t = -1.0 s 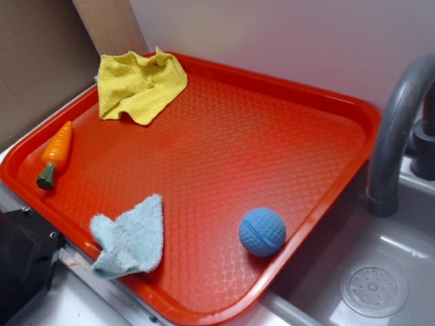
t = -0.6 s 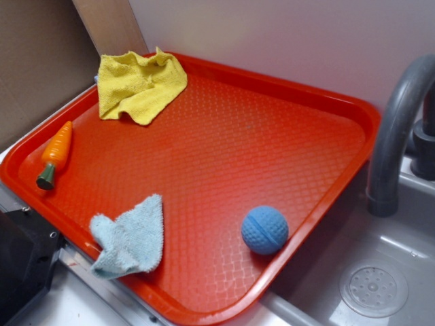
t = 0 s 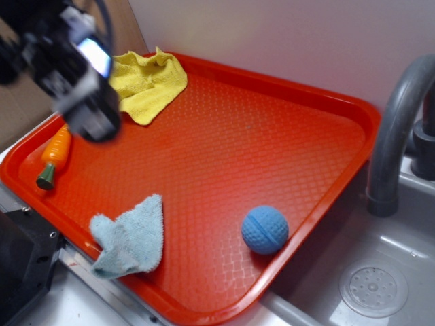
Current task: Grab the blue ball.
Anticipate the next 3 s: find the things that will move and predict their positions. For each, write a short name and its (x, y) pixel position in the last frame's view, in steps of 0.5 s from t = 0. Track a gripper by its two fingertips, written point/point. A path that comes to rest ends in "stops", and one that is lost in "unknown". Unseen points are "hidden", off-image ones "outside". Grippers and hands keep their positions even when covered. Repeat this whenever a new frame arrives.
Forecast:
blue ball: (265, 230) (265, 230) (265, 230) (265, 230) (265, 229) (264, 228) (194, 118)
robot's right gripper: (115, 78)/(116, 122) (146, 103)/(140, 156) (231, 161)/(233, 216) (243, 177)/(243, 223) (267, 229)/(269, 276) (272, 238)/(275, 274) (195, 126)/(204, 154)

